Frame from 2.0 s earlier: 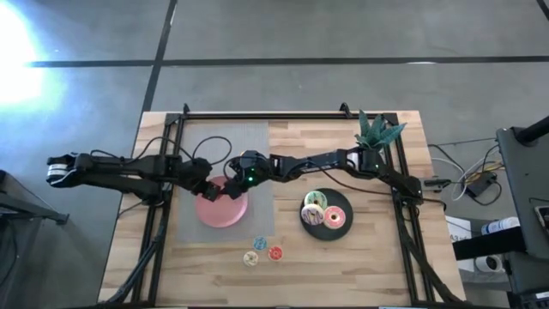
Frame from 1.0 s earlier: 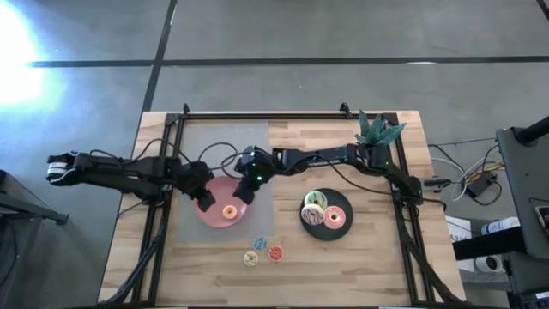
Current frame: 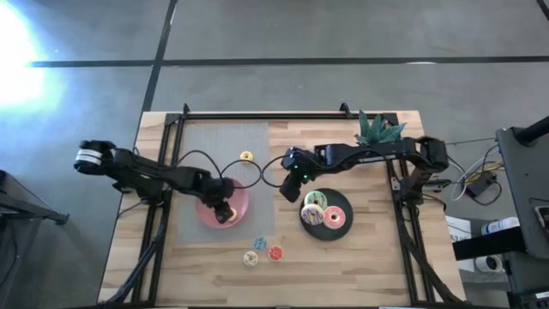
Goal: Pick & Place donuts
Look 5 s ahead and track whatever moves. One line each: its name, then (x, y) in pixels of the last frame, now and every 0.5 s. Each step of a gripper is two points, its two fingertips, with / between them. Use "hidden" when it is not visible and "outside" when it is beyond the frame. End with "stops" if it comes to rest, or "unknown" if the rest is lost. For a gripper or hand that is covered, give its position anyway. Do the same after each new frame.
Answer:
small pink donut: (231, 214) (232, 215) (233, 215) (235, 216) (236, 217) (238, 215) (246, 203) (251, 189) stops
robot's left gripper: (226, 206)/(229, 211) (235, 209)/(236, 212) (234, 208)/(236, 212) (233, 209)/(235, 216) (237, 214)/(238, 217) (239, 213)/(239, 213) (247, 199)/(247, 199) (254, 186)/(254, 186) stops
robot's right gripper: (284, 185)/(287, 179) (284, 189)/(288, 182) (284, 189)/(288, 182) (285, 189)/(289, 182) (285, 189)/(289, 182) (281, 193)/(285, 185) (261, 197)/(259, 186) (258, 196)/(256, 185) (258, 197)/(256, 186) (256, 195)/(255, 188) (257, 192)/(255, 181)

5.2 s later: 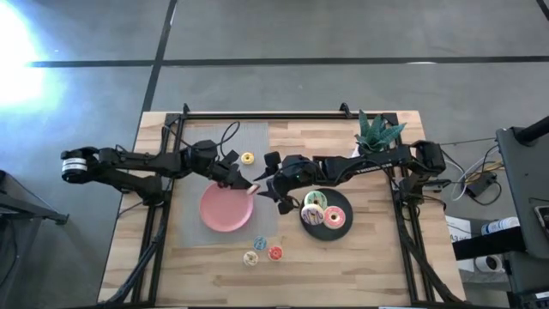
small pink donut: (253, 189) (254, 190) (256, 191) (248, 197) hidden hidden (247, 197) stops
robot's left gripper: (254, 186)/(254, 186) (255, 185)/(255, 185) (250, 186)/(251, 186) (214, 153)/(216, 155) (215, 160)/(217, 162) (213, 160)/(215, 162) (208, 164)/(210, 166) (229, 168)/(231, 171) (239, 145)/(241, 146) (243, 151)/(245, 152) (245, 155)/(248, 157)
robot's right gripper: (257, 193)/(254, 182) (256, 191)/(254, 185) (260, 192)/(260, 191) (250, 192)/(251, 192) (241, 206)/(241, 205) (243, 203)/(246, 197) (250, 187)/(253, 179) (279, 160)/(284, 152) (301, 159)/(307, 154) stops

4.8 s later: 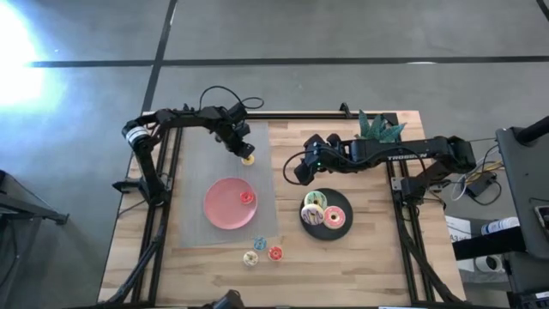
small yellow donut: (248, 159) (249, 160) (247, 162) (229, 190) (233, 191) stops
robot's left gripper: (244, 156)/(246, 157) (245, 155)/(247, 157) (246, 159)/(246, 159) (227, 184)/(227, 184) (235, 185)/(236, 186) (229, 187)/(231, 190) (231, 180)/(233, 184) (229, 189)/(230, 193) (229, 196)/(231, 199) (227, 197)/(228, 201) (218, 194)/(219, 198)
robot's right gripper: (302, 160)/(308, 154) (302, 160)/(308, 154) (303, 161)/(309, 155) (303, 161)/(309, 155) (302, 161)/(309, 156) (302, 163)/(309, 157) (292, 203)/(295, 195) (284, 234)/(285, 225) (274, 251)/(275, 242) (276, 254)/(278, 245) (269, 247)/(269, 246)

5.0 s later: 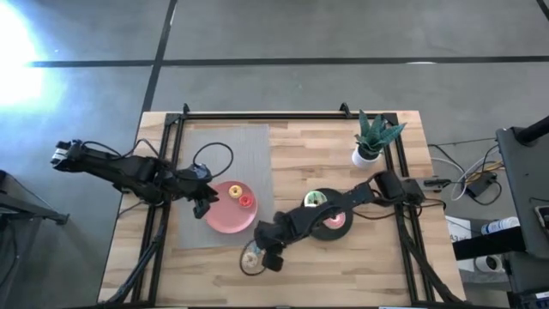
small blue donut: (256, 247) (257, 248) (258, 248) hidden hidden hidden hidden (227, 191) (226, 193) (225, 196) (225, 200)
robot's left gripper: (218, 194)/(219, 198) (207, 186)/(209, 189) (202, 184)/(203, 188) (202, 187)/(203, 191) (205, 194)/(206, 198) (204, 194)/(205, 198) (201, 193)/(202, 197) (196, 188)/(197, 192) (196, 187)/(198, 190) (211, 201)/(212, 204) (218, 207)/(219, 210)
robot's right gripper: (269, 247)/(269, 246) (241, 213)/(242, 212) (241, 215)/(246, 208) (255, 237)/(256, 226) (258, 246)/(258, 236) (262, 249)/(262, 241) (255, 239)/(255, 239) (231, 191)/(231, 191) (224, 198)/(224, 197) (226, 202)/(228, 200) (229, 207)/(232, 202)

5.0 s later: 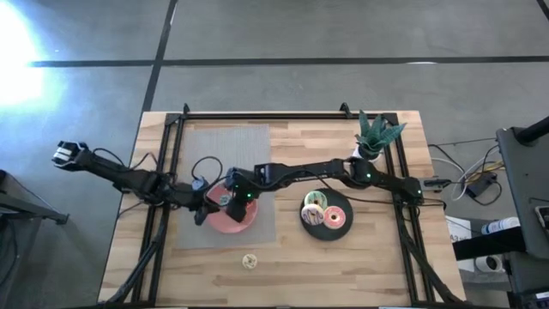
small white donut: (250, 261) (249, 261) (249, 260) (242, 249) (227, 225) hidden (226, 219) stops
robot's left gripper: (219, 207)/(219, 210) (216, 209)/(217, 212) (217, 211)/(217, 213) (216, 211)/(216, 213) (211, 203)/(211, 206) (222, 212)/(222, 215) (219, 215)/(220, 218) (217, 210)/(217, 213) (209, 180)/(210, 183) (210, 169)/(211, 172) (208, 179)/(207, 182)
robot's right gripper: (230, 208)/(233, 203) (249, 257)/(247, 249) (248, 262)/(246, 254) (251, 259)/(251, 258) (225, 218)/(225, 218) (223, 217)/(224, 213) (223, 216)/(225, 209) (253, 216)/(254, 209) (303, 195)/(305, 190) (350, 173)/(352, 168) (358, 178)/(357, 174)

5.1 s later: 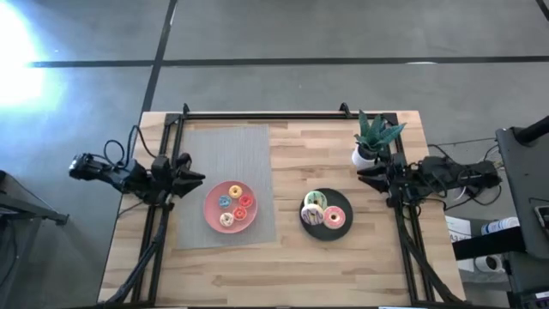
robot's left gripper: (208, 180)/(207, 183) (218, 181)/(218, 184) (215, 173)/(215, 176) (210, 152)/(211, 154) (210, 153)/(211, 155) (213, 158)/(214, 161) (218, 179)/(217, 182) stops
robot's right gripper: (358, 178)/(357, 174) (347, 188)/(347, 184) (348, 184)/(348, 181) (348, 177)/(348, 174) (347, 178)/(347, 175) (346, 178)/(346, 175) (346, 178)/(346, 175) (346, 178)/(346, 175) (346, 178)/(346, 176) (348, 192)/(348, 188) (347, 191)/(347, 187)

